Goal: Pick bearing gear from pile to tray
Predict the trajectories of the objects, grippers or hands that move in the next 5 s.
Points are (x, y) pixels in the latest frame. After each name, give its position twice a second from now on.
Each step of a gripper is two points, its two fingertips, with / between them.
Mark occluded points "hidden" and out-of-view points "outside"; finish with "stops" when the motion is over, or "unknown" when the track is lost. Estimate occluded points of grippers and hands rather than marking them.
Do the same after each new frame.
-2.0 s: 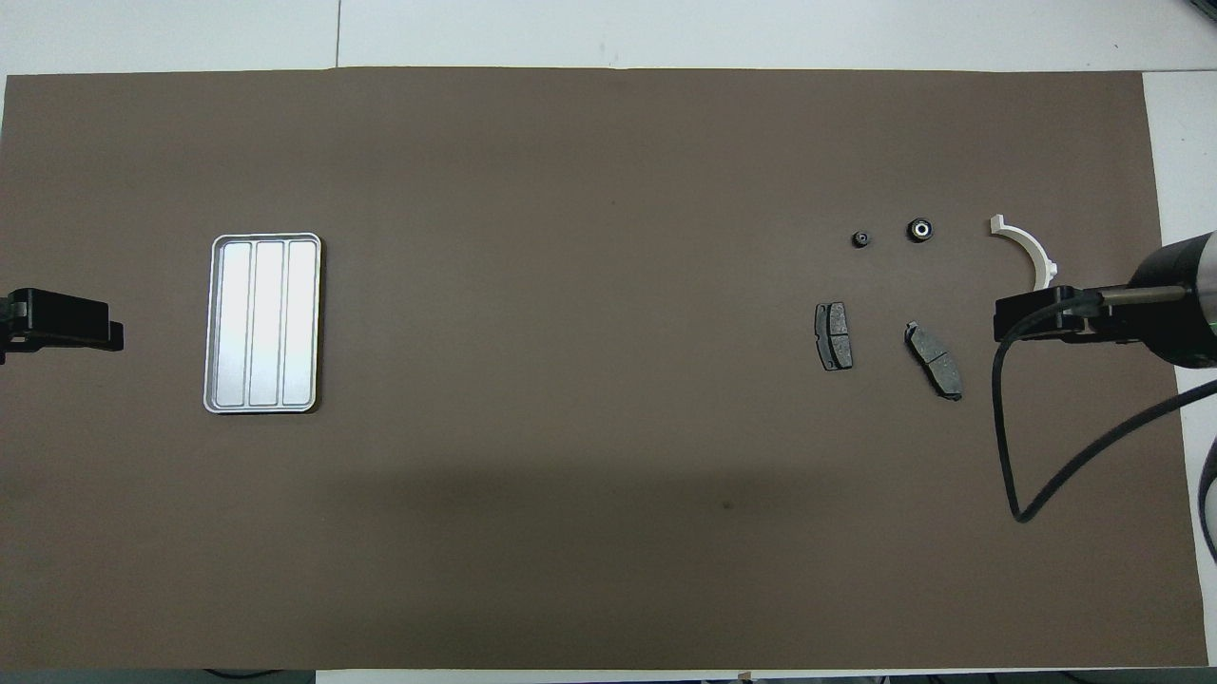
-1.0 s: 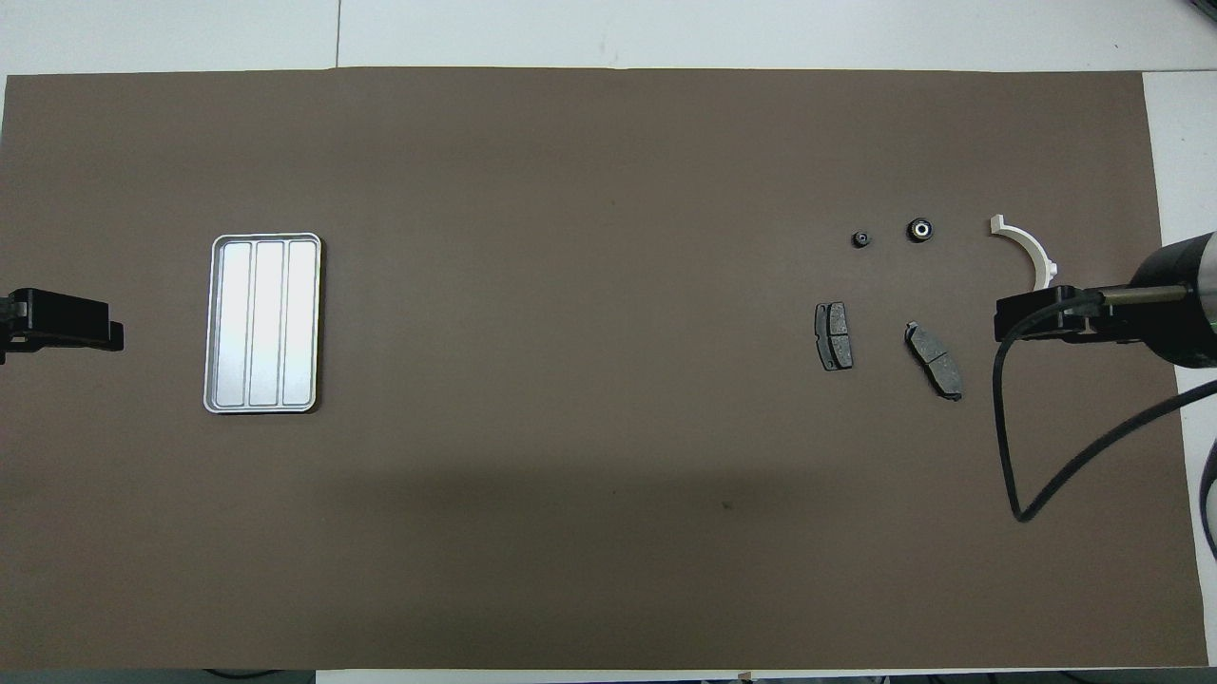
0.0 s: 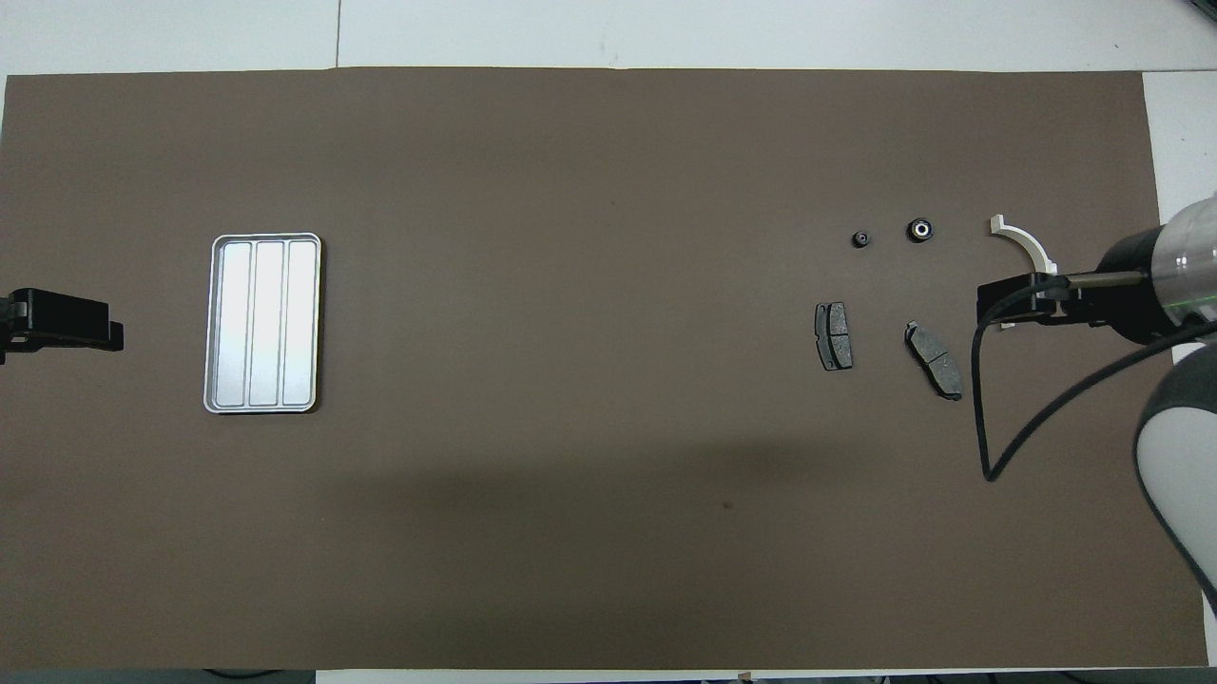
robot's right gripper: (1092, 314)/(987, 313) (997, 262)/(913, 260) (940, 247)/(871, 240) (907, 247)/(847, 233) (896, 245)/(835, 228) (873, 237)/(846, 229) (866, 236)/(850, 231) (886, 236)/(868, 233) (830, 273)/(808, 268) (656, 362)/(638, 350) (603, 395)/(588, 383)

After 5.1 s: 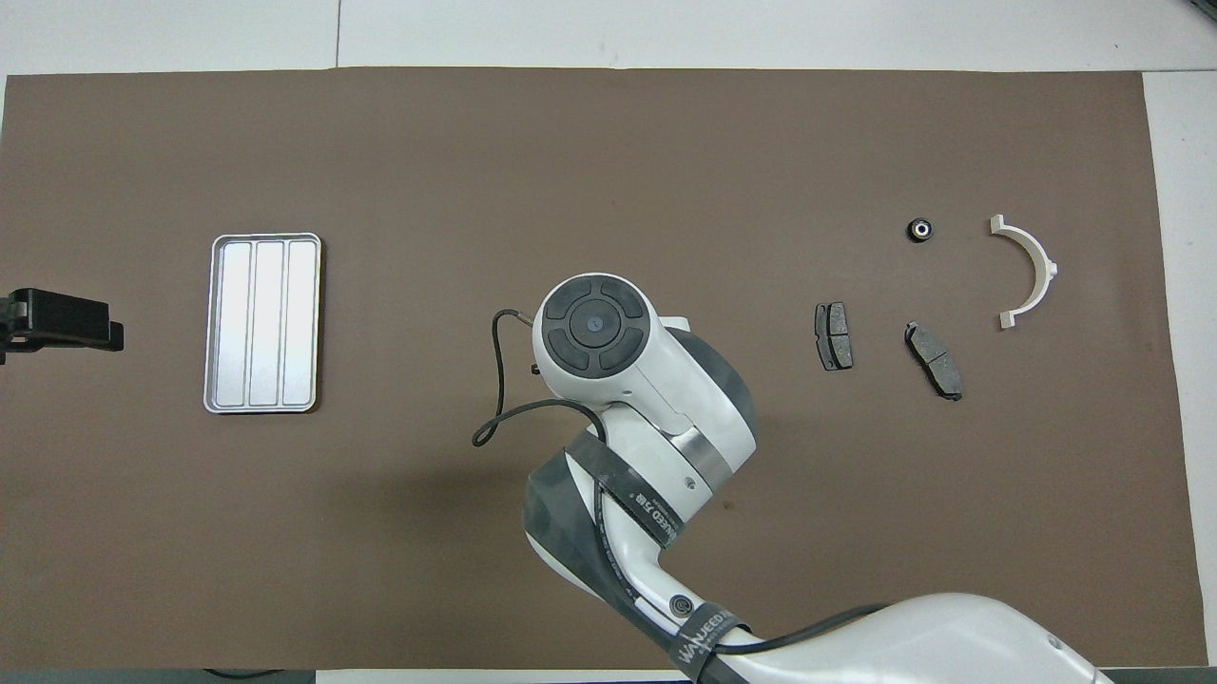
robot's left gripper: (106, 335)/outside (110, 343)/outside (116, 349)/(3, 363) (140, 353)/(32, 373) (321, 354)/(227, 375) (479, 339)/(401, 362) (542, 345)/(475, 369) (588, 372)/(524, 394) (595, 379)/(532, 400) (602, 383)/(545, 401) (580, 381)/(564, 386)
robot's right gripper: (602, 394)/(587, 382) (583, 394)/(570, 384) (585, 386)/(573, 376) (620, 372)/(580, 337) (798, 281)/(725, 250) (975, 228)/(895, 222) (967, 230)/(896, 228) (961, 234)/(897, 227) (952, 238)/(894, 225) (947, 240)/(895, 229) (931, 239)/(906, 233)

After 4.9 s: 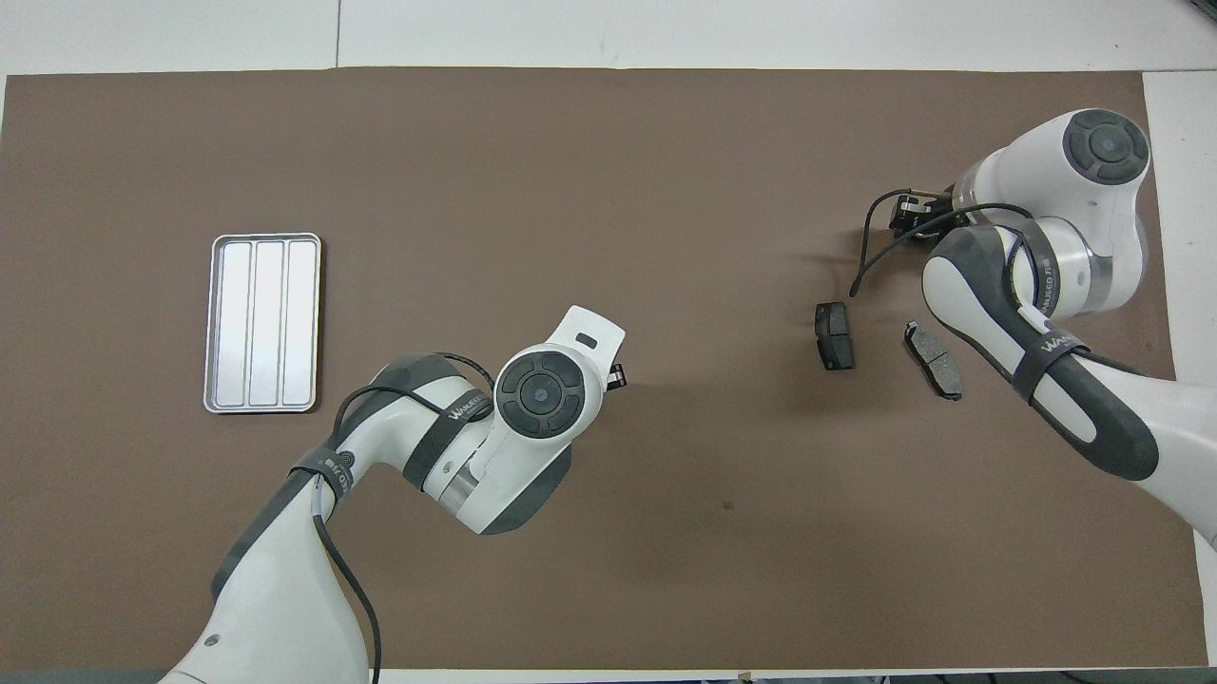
larger black bearing gear: (918, 230) hidden hidden hidden hidden hidden hidden hidden (591, 355) stops
robot's left gripper: (586, 382)/(560, 390) (532, 350)/(515, 355) (307, 329)/(286, 330) (199, 350)/(180, 348) (219, 348)/(201, 346) (251, 350)/(234, 348) (276, 355)/(259, 353) (261, 357)/(244, 354) (263, 357)/(246, 355) (266, 362)/(249, 360) (278, 361)/(227, 354)
robot's right gripper: (939, 240)/(899, 231) (930, 239)/(907, 234) (971, 236)/(943, 233) (864, 268)/(832, 260) (656, 352)/(631, 335) (602, 363)/(581, 347) (597, 368)/(578, 354) (606, 367)/(580, 348) (648, 337)/(596, 295) (760, 282)/(692, 246) (917, 237)/(835, 229)

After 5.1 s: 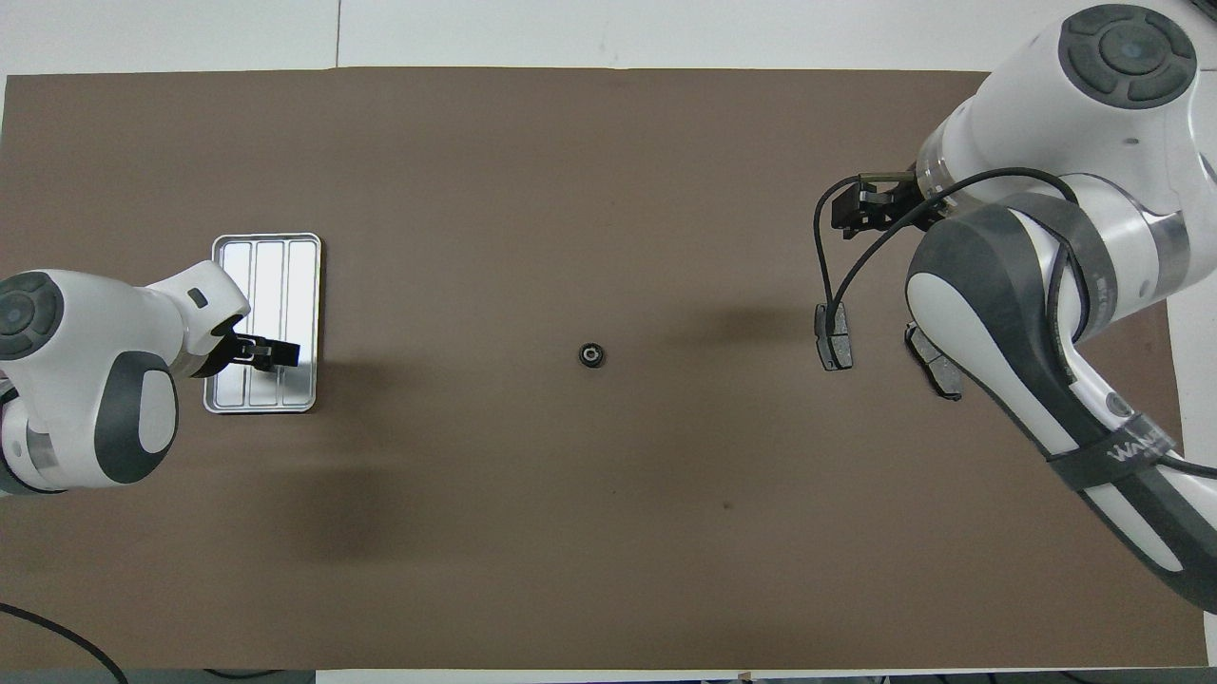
larger black bearing gear: (591, 355) (591, 355) (591, 355) hidden hidden hidden hidden hidden hidden hidden (243, 264)
robot's left gripper: (286, 352)/(225, 346) (436, 345)/(373, 354) (527, 338)/(467, 355) (578, 338)/(520, 357) (593, 347)/(534, 365) (601, 353)/(542, 371) (609, 353)/(551, 370) (615, 348)/(558, 364) (596, 345)/(573, 351) (540, 299)/(515, 306) (307, 256)/(277, 258)
robot's right gripper: (932, 235)/(849, 231) (947, 231)/(864, 230) (948, 231)/(864, 231) (954, 243)/(864, 244) (1039, 247)/(941, 254) (1074, 291)/(971, 297) (1083, 296)/(979, 304) (1094, 294)/(989, 301) (1093, 295)/(988, 301) (1079, 297)/(976, 303) (1081, 297)/(979, 302)

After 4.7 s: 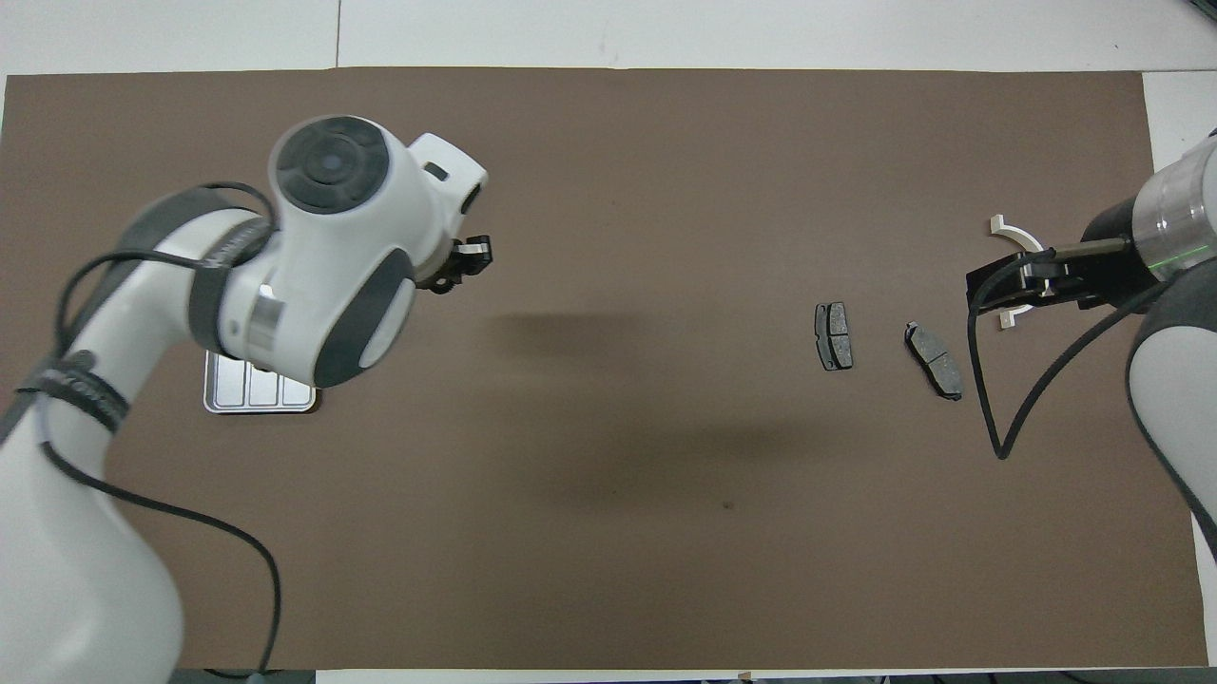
larger black bearing gear: hidden (243, 264) (246, 276) (258, 290) (266, 300) stops
robot's left gripper: (445, 270)/(416, 275) (242, 254)/(213, 255) (257, 266)/(231, 266) (277, 283)/(252, 283) (275, 293)/(251, 293) (286, 288)/(228, 286) (208, 220)/(128, 230) (84, 272)/outside (113, 321)/(3, 337) (106, 323)/outside (118, 320)/(11, 330)

